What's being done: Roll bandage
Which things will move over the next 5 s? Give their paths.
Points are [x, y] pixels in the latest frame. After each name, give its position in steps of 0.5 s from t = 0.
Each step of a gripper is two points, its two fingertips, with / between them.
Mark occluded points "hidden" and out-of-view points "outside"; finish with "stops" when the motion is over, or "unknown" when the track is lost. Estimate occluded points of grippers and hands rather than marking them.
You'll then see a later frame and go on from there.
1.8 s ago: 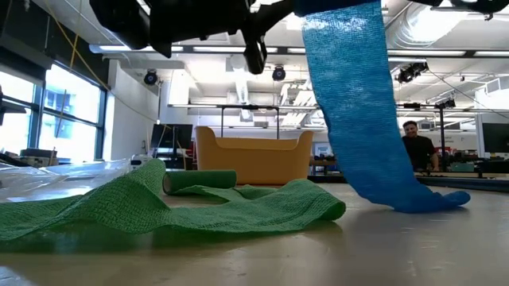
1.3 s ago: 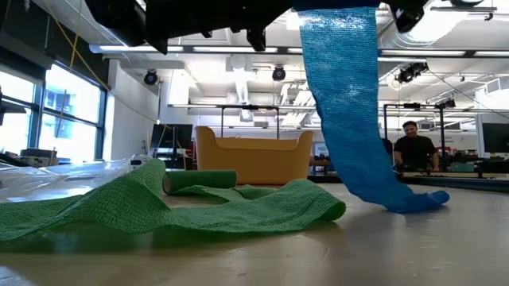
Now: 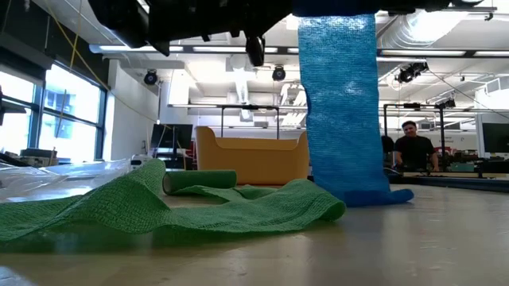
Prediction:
blue bandage: [344, 99] [352, 94] [354, 98] [354, 97] [354, 95] [354, 94] [350, 96] [343, 95] [340, 92] [345, 90] [349, 89]
robot's left gripper: outside outside outside outside outside outside [306, 6]/outside outside outside outside [310, 8]/outside
robot's right gripper: [360, 3]/[357, 5] outside outside [358, 3]/[356, 4] outside outside outside outside outside/[361, 8] outside/[359, 7] [361, 3]/[360, 4]

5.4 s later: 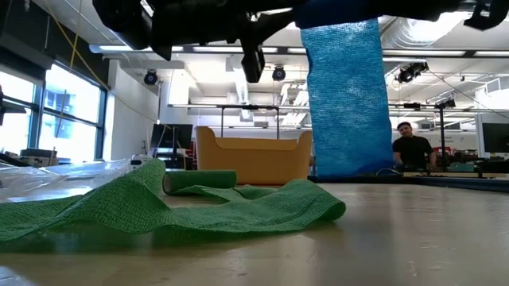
blue bandage: [347, 88] [345, 86] [337, 70] [334, 65] [342, 69] [336, 69] [328, 67] [328, 59] [332, 56] [337, 54] [343, 52]
robot's left gripper: [308, 9]/[308, 3] [306, 1]/[306, 1] outside outside [300, 1]/outside outside outside outside outside outside outside
robot's right gripper: [368, 4]/[366, 3] outside/[362, 10] outside outside outside outside outside outside outside outside outside

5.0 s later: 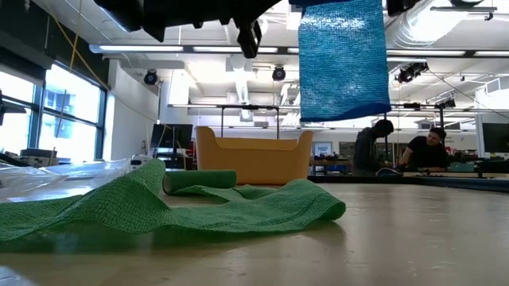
blue bandage: [343, 52] [347, 35] [342, 34] [337, 33] [340, 30] [334, 26] [326, 26] [322, 30] [324, 36] [327, 43] [336, 67]
robot's left gripper: outside outside outside outside outside outside outside outside outside outside [305, 6]/[305, 5]
robot's right gripper: outside outside outside outside outside outside outside outside outside outside outside/[357, 2]

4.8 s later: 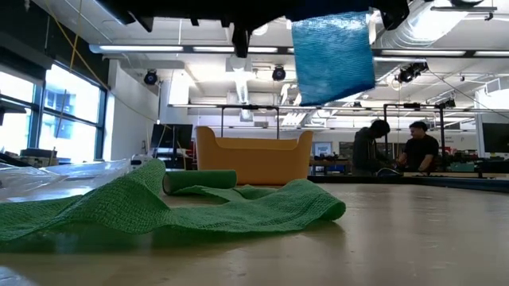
blue bandage: [331, 48] [344, 94] [356, 139] [367, 176] [367, 176] [380, 136] [367, 145] [346, 143] [336, 104] [331, 80] [332, 77]
robot's left gripper: [304, 6]/[305, 4] [304, 15]/[304, 15] [332, 50]/[332, 49] [342, 157]/[343, 156] [339, 156]/[340, 156] [330, 151]/[331, 151] [333, 155]/[333, 155] [343, 109]/[344, 108] [313, 39]/[313, 38] [313, 30]/[313, 30] [313, 28]/[314, 26]
robot's right gripper: outside [385, 12]/[372, 34] outside [467, 93]/[430, 111] [385, 213]/[373, 209] [420, 112]/[419, 112] [430, 57]/[430, 57] [405, 27]/[405, 27] [425, 44]/[409, 60] [384, 29]/[372, 43] [370, 39]/[366, 47]

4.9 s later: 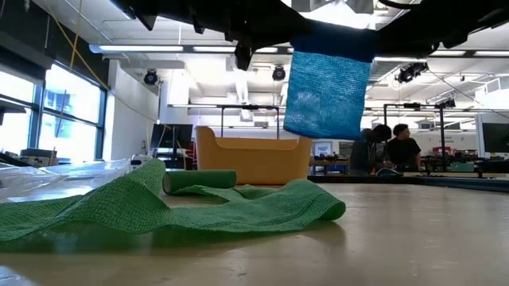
blue bandage: [331, 80] [338, 62] [350, 41] [359, 24] [362, 19] [348, 68] [357, 138] [368, 147] [360, 180] [352, 180] [398, 183]
robot's left gripper: [313, 29]/[314, 27] [319, 4]/[320, 1] outside outside outside [320, 13]/[321, 12] [336, 95]/[336, 94] [338, 113]/[338, 113] [319, 167]/[320, 166] [319, 164]/[320, 163] [315, 165]/[326, 154]
robot's right gripper: [370, 39]/[366, 47] [369, 6]/[363, 18] outside outside outside [412, 15]/[398, 35] [449, 98]/[424, 106] [468, 9]/[420, 41] [386, 148]/[368, 148] [353, 213]/[351, 212] [406, 208]/[406, 208]

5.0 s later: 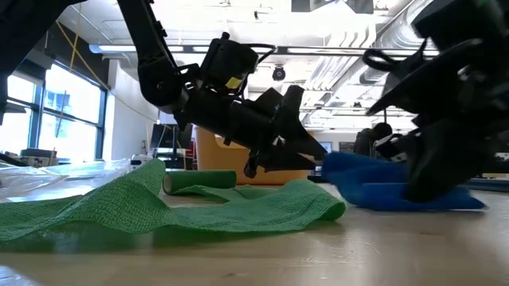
blue bandage: [398, 183] [393, 176] [382, 154] [372, 132] [377, 148] [404, 162] [406, 154] [406, 156] [410, 160] [414, 165] [418, 169]
robot's left gripper: [315, 165]/[326, 154] [344, 124]/[351, 108] [344, 67]/[353, 50] [326, 80]/[337, 69] [323, 95]/[334, 84] [372, 128]/[384, 119] [333, 177]/[346, 177] [326, 179]/[342, 176] [314, 177]/[326, 176] [328, 174]/[336, 173] [362, 153]/[370, 150]
robot's right gripper: [406, 208]/[406, 208] [396, 166]/[396, 166] [400, 28]/[400, 28] [365, 30]/[365, 30] [396, 127]/[396, 127] [420, 144]/[420, 144] [441, 134]/[441, 134] [456, 139]/[456, 139] outside [454, 167]/[454, 167] [427, 166]/[427, 166]

